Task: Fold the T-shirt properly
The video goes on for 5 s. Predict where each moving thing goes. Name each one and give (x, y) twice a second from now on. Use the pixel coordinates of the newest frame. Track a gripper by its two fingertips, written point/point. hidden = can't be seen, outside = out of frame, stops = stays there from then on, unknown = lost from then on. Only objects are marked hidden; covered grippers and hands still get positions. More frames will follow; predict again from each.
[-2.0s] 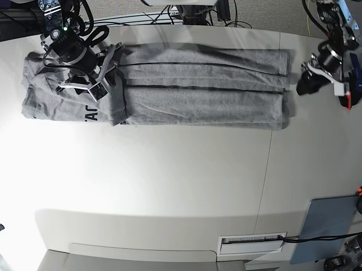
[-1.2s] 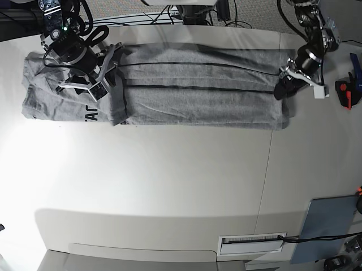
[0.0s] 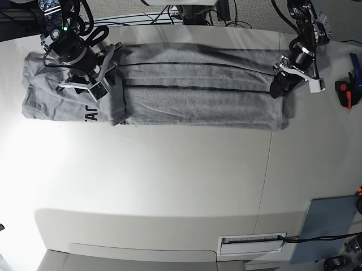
gray printed T-shirt: (157, 86) (157, 86) (158, 86) (175, 86) (166, 85) (152, 85) (144, 85) (140, 85) stops
robot's left gripper: (283, 93)/(275, 96) (279, 97)/(272, 100) (281, 98)/(280, 98) (303, 102)/(302, 103) (274, 112)/(272, 112) (218, 101)/(217, 101) (182, 102)/(181, 102) (170, 105)/(169, 105) (162, 106)/(145, 100) (179, 106)/(163, 89) (204, 93)/(189, 77)
robot's right gripper: (112, 79)/(101, 86) (112, 78)/(101, 86) (112, 78)/(101, 86) (112, 81)/(102, 89) (108, 86)/(97, 93) (107, 94)/(96, 101) (44, 109)/(32, 111) (12, 103)/(0, 102) (15, 103)/(3, 102) (21, 91)/(10, 92) (21, 91)/(10, 92)

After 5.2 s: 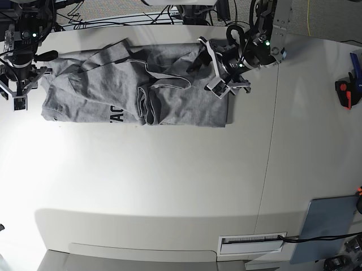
gray printed T-shirt: (139, 85) (139, 85) (139, 85) (139, 85) (139, 84) (139, 84) (139, 84) (140, 84) (140, 84) (140, 85) (150, 86)
robot's left gripper: (204, 90)/(189, 75) (191, 86)/(182, 77) (173, 73)/(172, 71) (152, 61)/(146, 48) (188, 103)/(178, 92) (196, 95)/(187, 85) stops
robot's right gripper: (21, 91)/(10, 92) (21, 91)/(10, 92) (21, 91)/(10, 92) (21, 91)/(10, 92) (25, 91)/(13, 92) (24, 97)/(13, 97) (49, 84)/(33, 84) (58, 89)/(43, 87) (60, 89)/(58, 88) (55, 99)/(53, 98) (75, 108)/(73, 108)

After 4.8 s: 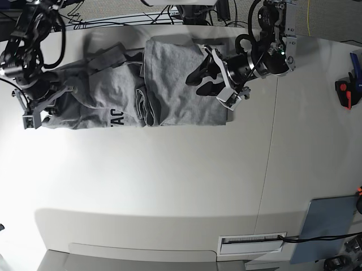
gray printed T-shirt: (141, 86) (163, 85) (176, 85) (180, 86) (170, 84) stops
robot's left gripper: (198, 94)/(188, 85) (198, 94)/(188, 85) (212, 89)/(202, 81) (221, 86)/(210, 80) (194, 81)/(184, 73) (219, 101)/(208, 94) (228, 103)/(217, 97) (220, 99)/(210, 91) (223, 94)/(213, 87) (221, 87)/(211, 81) (225, 108)/(224, 108)
robot's right gripper: (61, 106)/(59, 106) (123, 103)/(121, 103) (179, 97)/(177, 99) (201, 102)/(199, 104) (195, 99)/(193, 101) (193, 87)/(191, 89) (217, 63)/(206, 77) (183, 89)/(169, 99) (60, 120)/(45, 122) (28, 111)/(13, 110) (29, 111)/(14, 110)

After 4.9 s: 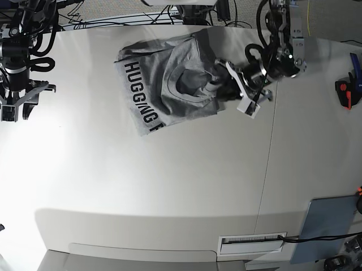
gray printed T-shirt: (168, 82) (168, 82) (168, 82) (168, 82) (176, 87) (182, 89) (182, 89) (183, 88) (187, 84) (192, 80) (193, 78)
robot's left gripper: (218, 99)/(217, 99) (228, 101)/(218, 95) (225, 87)/(215, 81) (216, 85)/(213, 84) (218, 115)/(216, 114) (239, 122)/(221, 114) (252, 91)/(237, 87) (242, 82)/(227, 79) (220, 70)/(220, 70) (238, 46)/(238, 45) (240, 64)/(231, 56)
robot's right gripper: (28, 111)/(14, 110) (31, 111)/(16, 110) (31, 111)/(16, 110) (31, 111)/(16, 110) (31, 111)/(16, 110) (32, 106)/(17, 105) (32, 106)/(17, 105) (32, 106)/(17, 105) (33, 106)/(18, 105) (32, 106)/(18, 105) (37, 107)/(22, 106)

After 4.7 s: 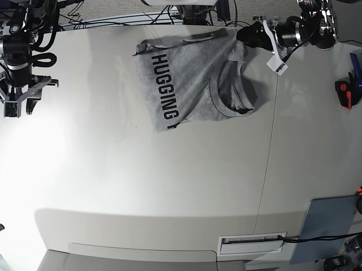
gray printed T-shirt: (193, 78) (193, 78) (193, 80) (194, 89) (195, 96) (196, 95) (198, 91) (201, 88) (200, 88) (198, 89) (186, 93)
robot's left gripper: (244, 45)/(239, 41) (227, 64)/(226, 63) (205, 36)/(204, 34) (237, 81)/(236, 80) (240, 92)/(238, 91) (242, 95)/(241, 93) (240, 100)/(239, 99) (240, 120)/(238, 119) (264, 95)/(262, 94) (243, 111)/(241, 110) (215, 125)/(213, 124)
robot's right gripper: (32, 106)/(18, 105) (38, 108)/(23, 108) (40, 109)/(25, 108) (38, 113)/(23, 113) (98, 129)/(97, 129) (144, 128)/(144, 128) (143, 96)/(143, 96) (144, 75)/(144, 75) (133, 87)/(133, 87) (135, 77)/(135, 78) (136, 67)/(135, 68)

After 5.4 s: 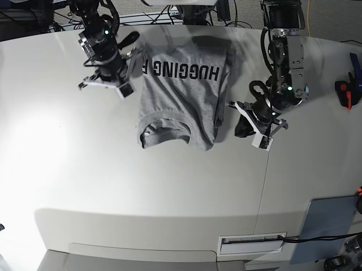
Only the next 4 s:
robot's left gripper: (239, 137)/(237, 136) (226, 117)/(224, 116) (252, 95)/(251, 94) (272, 43)/(270, 42) (271, 6)/(269, 6) outside outside outside outside
robot's right gripper: (121, 79)/(121, 79) (112, 100)/(112, 100) (96, 85)/(95, 85) (85, 43)/(85, 43) (87, 6)/(87, 7) outside outside outside (106, 1)/(106, 1)

